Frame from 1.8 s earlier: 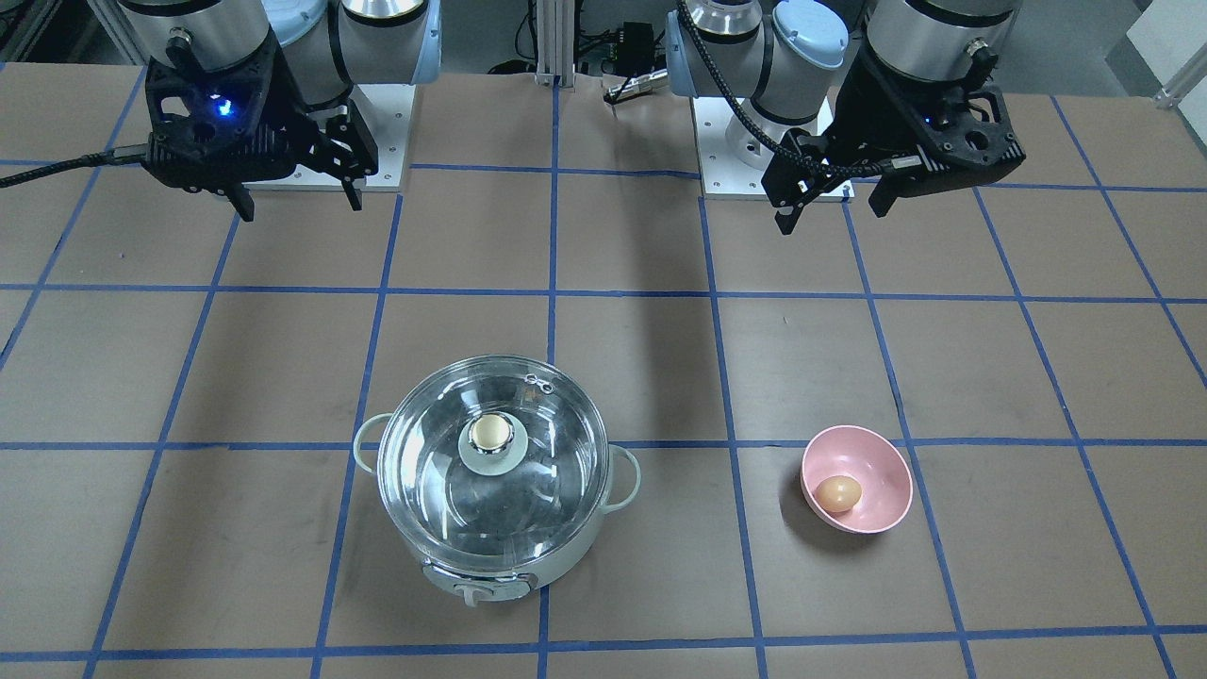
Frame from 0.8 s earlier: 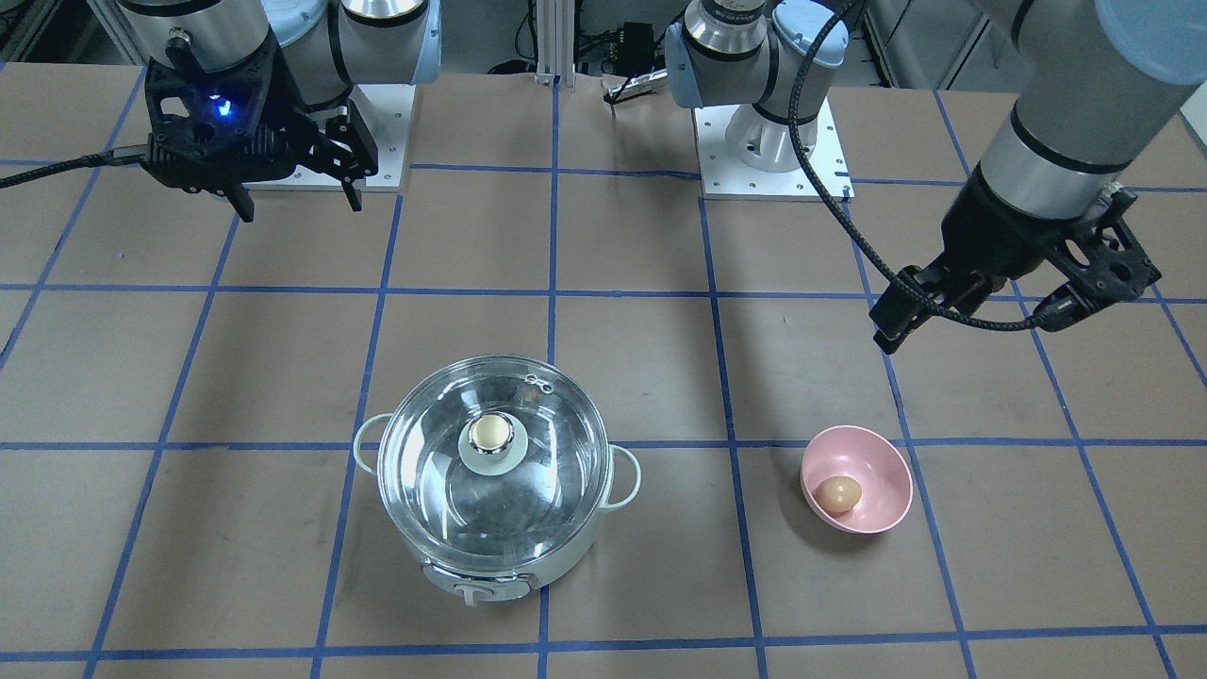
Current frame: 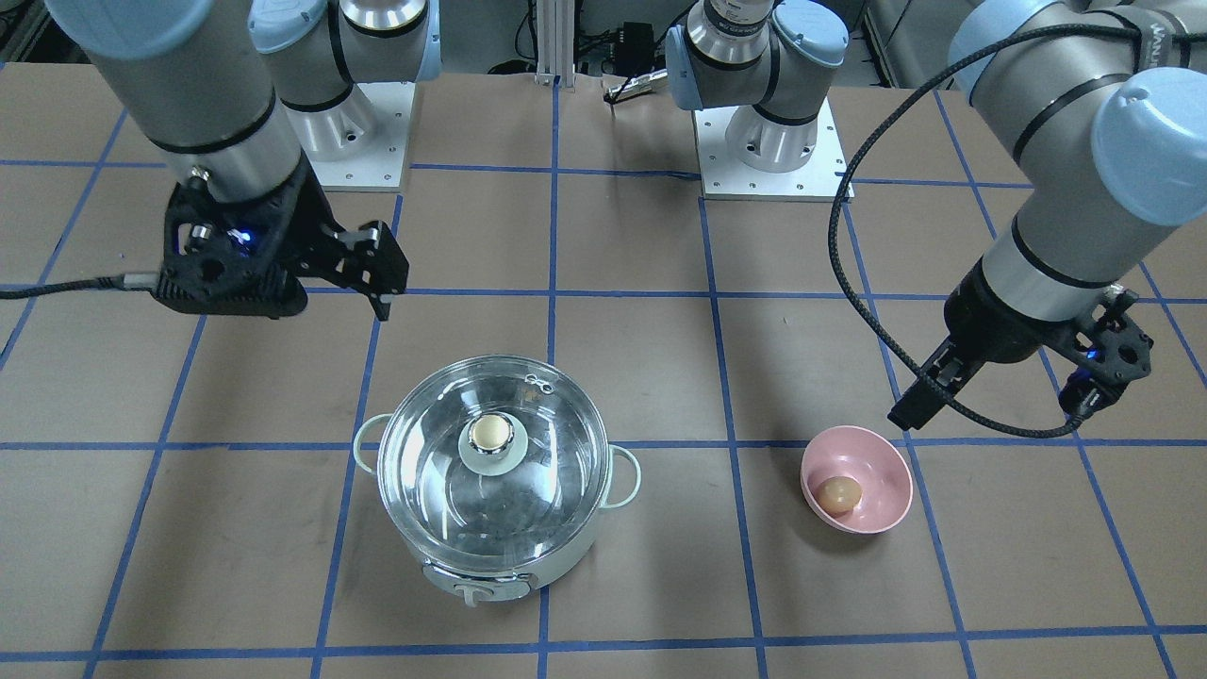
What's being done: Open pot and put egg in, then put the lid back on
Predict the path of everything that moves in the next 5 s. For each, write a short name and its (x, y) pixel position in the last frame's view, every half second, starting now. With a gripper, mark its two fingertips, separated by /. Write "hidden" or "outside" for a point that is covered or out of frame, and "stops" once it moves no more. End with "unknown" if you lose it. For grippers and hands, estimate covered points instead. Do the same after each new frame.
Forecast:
glass pot lid: (492, 460) (492, 460) (492, 460) (492, 460) (492, 460) (443, 417) (392, 373) (324, 307) (250, 229) (241, 220) (241, 219)
robot's left gripper: (944, 364)/(899, 419) (922, 411)/(900, 480) (898, 425)/(881, 494) (905, 434)/(891, 502) (902, 441)/(894, 510) (882, 434)/(872, 501) (879, 438)/(867, 504) (873, 443)/(860, 508) (869, 447)/(855, 511) (859, 456)/(844, 519) (857, 454)/(842, 517)
robot's right gripper: (376, 303)/(276, 302) (507, 405)/(415, 396) (521, 444)/(433, 435) (525, 468)/(442, 456) (515, 454)/(452, 447) (505, 445)/(460, 440) (474, 401)/(423, 396) (318, 273)/(262, 268) (256, 201)/(202, 197) stops

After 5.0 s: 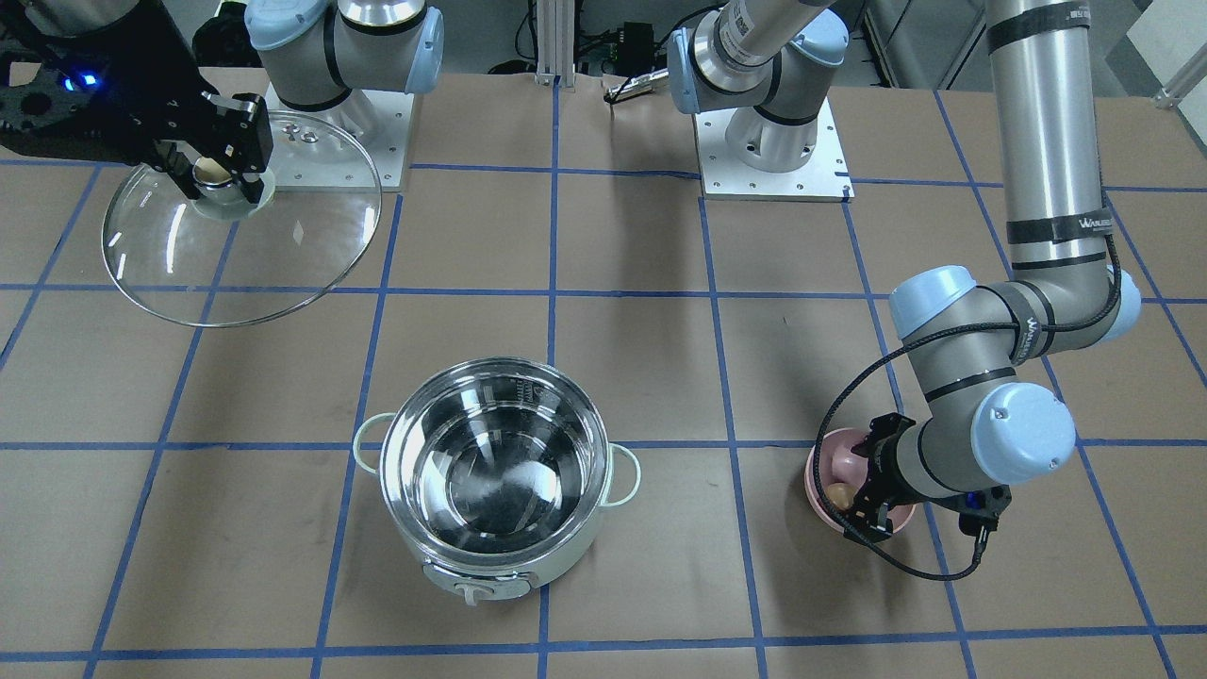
brown egg: (843, 494) (843, 488) (843, 484) (843, 480) (844, 478) (845, 475) (859, 460) (873, 445) (847, 426) (654, 393) (581, 427)
robot's left gripper: (857, 454)/(842, 517) (859, 451)/(845, 513) (857, 446)/(842, 507) (855, 445)/(840, 503) (854, 450)/(840, 505) (849, 462)/(841, 495) (852, 462)/(844, 494) (871, 443)/(862, 475) (833, 403)/(818, 436) (654, 373)/(625, 398) (558, 409)/(525, 429)

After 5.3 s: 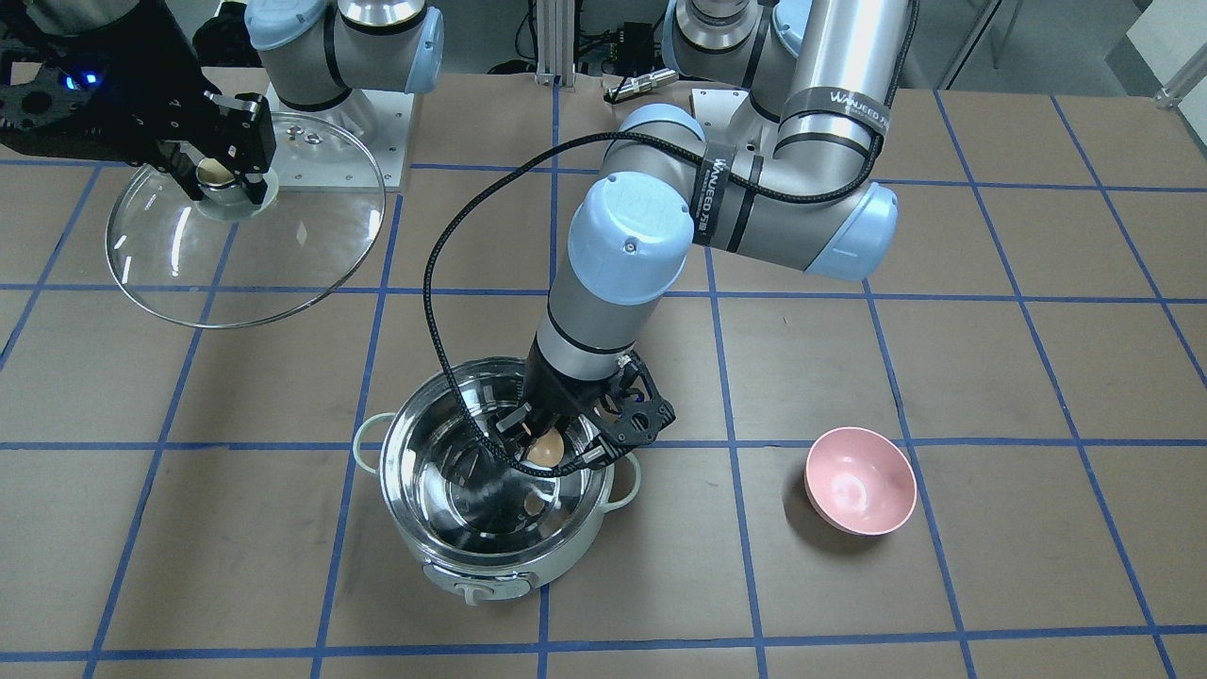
glass pot lid: (247, 219) (243, 223) (245, 224) (319, 294) (419, 389) (470, 442) (487, 457) stops
brown egg: (543, 449) (530, 471) (521, 477) (523, 473) (528, 464) (532, 452) (534, 445) (535, 439) stops
robot's left gripper: (551, 431)/(518, 452) (542, 438)/(503, 464) (557, 407)/(492, 447) (680, 391)/(620, 439) (873, 319)/(811, 362) (931, 214)/(850, 236) (927, 195)/(838, 207) (893, 215)/(801, 222) (889, 230)/(797, 237) stops
robot's right gripper: (258, 199)/(204, 195) (257, 201)/(203, 196) (258, 207)/(204, 202) (322, 270)/(266, 266) (454, 384)/(402, 378) (500, 444)/(453, 438) (509, 448)/(463, 443) (511, 449)/(465, 444) (510, 452)/(465, 447) (511, 453)/(464, 448) (526, 444)/(442, 434)

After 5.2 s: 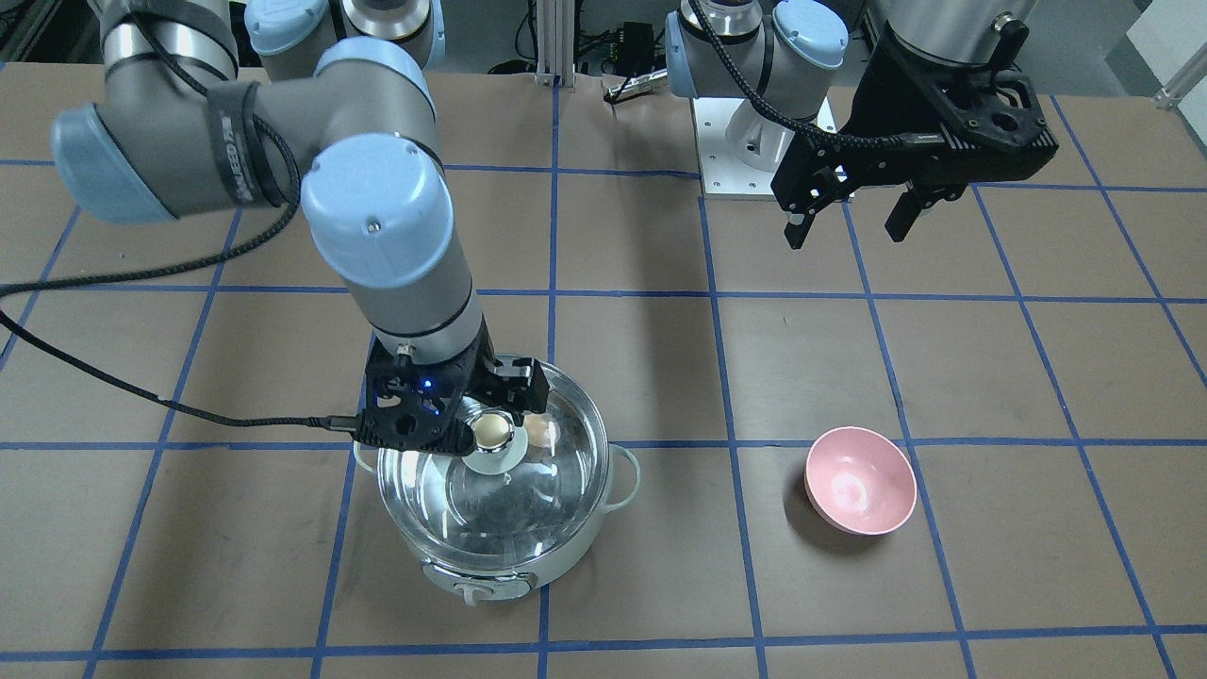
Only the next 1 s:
robot's right gripper: (517, 422)/(431, 412) (414, 291)/(321, 284) (349, 205)/(255, 200)

